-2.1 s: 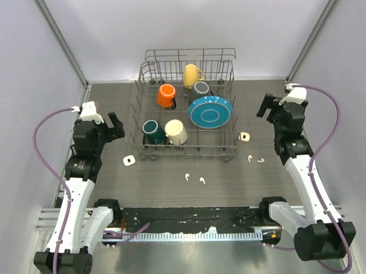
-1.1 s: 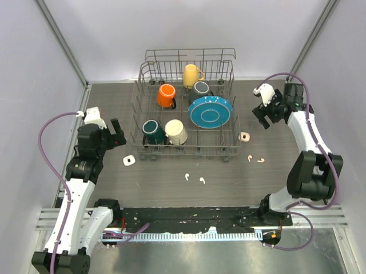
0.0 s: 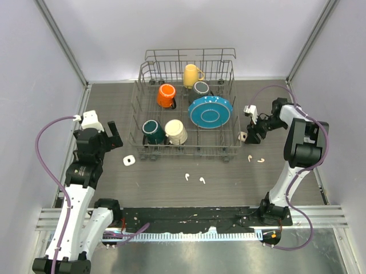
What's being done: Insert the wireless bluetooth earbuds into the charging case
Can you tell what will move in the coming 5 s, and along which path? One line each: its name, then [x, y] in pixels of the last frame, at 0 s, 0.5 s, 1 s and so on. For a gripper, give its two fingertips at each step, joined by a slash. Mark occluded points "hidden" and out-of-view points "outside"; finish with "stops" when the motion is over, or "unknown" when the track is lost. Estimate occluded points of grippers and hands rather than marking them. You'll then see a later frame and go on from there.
robot's left gripper: [96, 139]/[117, 133] [95, 139]/[117, 133] [96, 139]/[117, 134] [95, 139]/[116, 134] [94, 145]/[114, 137] [97, 145]/[118, 139] stops
robot's right gripper: [245, 142]/[248, 135] [243, 141]/[247, 132] [245, 137]/[252, 126] [262, 107]/[278, 112] [256, 118]/[268, 130] [247, 126]/[260, 138] [250, 115]/[260, 129] [250, 118]/[255, 134] [244, 125]/[250, 138] [239, 126]/[246, 139] [239, 129]/[245, 141]

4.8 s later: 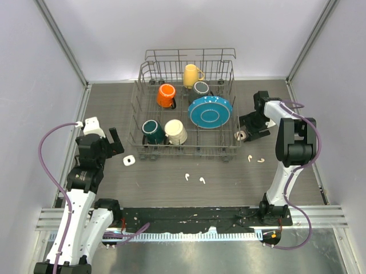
beige charging case: [240, 135] [240, 135] [242, 135] [246, 135] [262, 120] [254, 123] [241, 124] [228, 127] [225, 126] [222, 126] [220, 126]
robot's left gripper: [98, 146]/[119, 140] [98, 146]/[119, 140] [98, 146]/[119, 141] [95, 148]/[115, 140] [109, 141]/[128, 136] [122, 137]/[137, 132] [144, 136]/[163, 135] [179, 133]/[199, 138] [183, 131]/[203, 136] [190, 131]/[209, 138] [192, 129]/[211, 135]
robot's right gripper: [239, 129]/[245, 142] [239, 131]/[244, 142] [239, 133]/[243, 142] [246, 132]/[249, 140] [263, 113]/[265, 124] [255, 116]/[256, 126] [236, 118]/[238, 128] [227, 119]/[228, 129] [223, 121]/[223, 132] [224, 119]/[222, 130] [222, 119]/[220, 130]

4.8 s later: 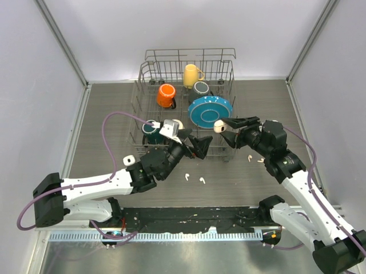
beige charging case: [220, 126] [219, 127] [215, 127] [214, 127] [214, 127] [214, 127] [213, 127] [199, 125] [186, 129] [186, 135] [186, 135]
robot's left gripper: [192, 129]/[211, 136] [193, 129]/[211, 136] [199, 131]/[217, 139] [202, 128]/[220, 136] [203, 124]/[219, 131] [209, 125]/[221, 130] [214, 126]/[218, 128] [205, 127]/[208, 129] [181, 127]/[184, 130] [189, 136]/[190, 140] [189, 136]/[191, 140]
robot's right gripper: [222, 119]/[220, 130] [221, 120]/[218, 131] [216, 120]/[214, 131] [216, 121]/[213, 131] [216, 121]/[213, 131] [215, 121]/[213, 131] [214, 121]/[212, 132] [207, 119]/[207, 136] [194, 122]/[198, 136] [190, 126]/[193, 138] [185, 134]/[188, 144]

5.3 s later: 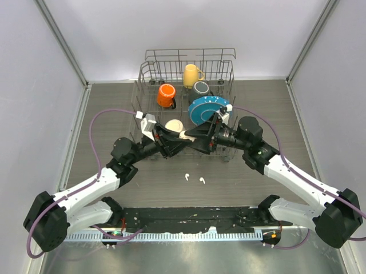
beige charging case: [186, 136] [186, 135] [186, 135] [186, 135] [180, 141] [174, 147] [174, 148] [175, 149] [177, 150] [177, 153] [174, 152]
robot's left gripper: [189, 137]/[191, 141] [189, 136]/[190, 140] [189, 134]/[191, 140] [190, 135]/[191, 138] [186, 141]/[187, 145] [175, 145]/[177, 150] [178, 146]/[180, 151] [180, 148]/[181, 153] [181, 149]/[182, 154] [182, 154]/[183, 159] [178, 154]/[179, 159]
robot's right gripper: [185, 134]/[186, 143] [185, 131]/[185, 140] [185, 132]/[185, 141] [185, 132]/[185, 140] [186, 131]/[189, 142] [197, 142]/[208, 143] [187, 150]/[198, 148] [180, 150]/[193, 147] [180, 149]/[193, 147] [178, 143]/[192, 141] [209, 116]/[227, 120]

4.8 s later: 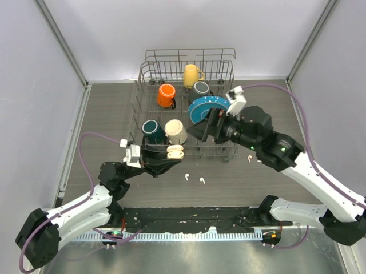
robot's right gripper: [188, 129]/[204, 129] [254, 126]/[272, 137] [263, 151]/[275, 164] [260, 151]/[268, 163] [262, 154]/[269, 165] [261, 157]/[267, 165] [263, 161]/[265, 165] [263, 162]/[266, 164] [263, 162]/[266, 164] [263, 162]/[266, 163] [264, 157]/[267, 158]

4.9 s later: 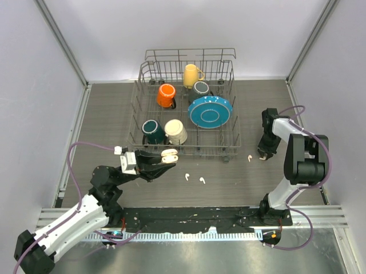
robot's right gripper: [264, 158]/[267, 159] [265, 153]/[269, 154] [267, 153]/[271, 154] [267, 153]/[271, 154] [267, 153]/[271, 154] [267, 153]/[270, 154] [267, 153]/[270, 154] [265, 153]/[272, 154] [261, 151]/[274, 154] [256, 143]/[271, 149] [262, 145]/[274, 154]

